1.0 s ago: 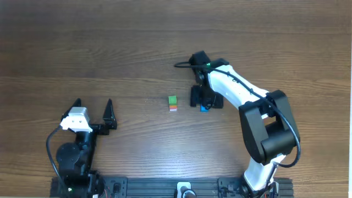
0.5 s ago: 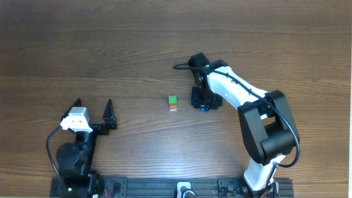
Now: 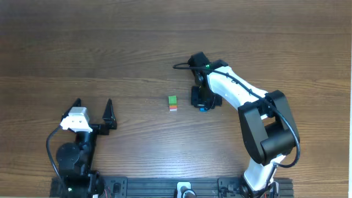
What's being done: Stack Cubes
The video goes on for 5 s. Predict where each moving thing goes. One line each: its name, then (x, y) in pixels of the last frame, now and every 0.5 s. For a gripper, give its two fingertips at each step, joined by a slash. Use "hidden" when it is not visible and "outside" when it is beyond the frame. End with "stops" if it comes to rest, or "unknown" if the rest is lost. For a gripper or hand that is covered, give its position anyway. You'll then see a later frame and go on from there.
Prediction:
blue cube: (203, 107) hidden hidden hidden (172, 96) stops
robot's right gripper: (201, 106)/(204, 106) (185, 79)/(189, 79) (170, 90)/(174, 90) (170, 96)/(174, 96) (170, 97)/(174, 96) (170, 97)/(174, 97) (170, 96)/(174, 96) (170, 97)/(174, 97) (166, 97)/(178, 97) (160, 88)/(187, 88) (216, 56)/(241, 61)

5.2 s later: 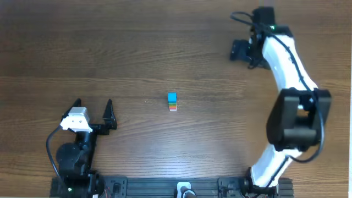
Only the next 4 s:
robot's right gripper: (232, 56)/(256, 61) (248, 71)/(275, 75) (245, 91)/(275, 92) (235, 103)/(265, 99) (234, 106)/(263, 101) stops

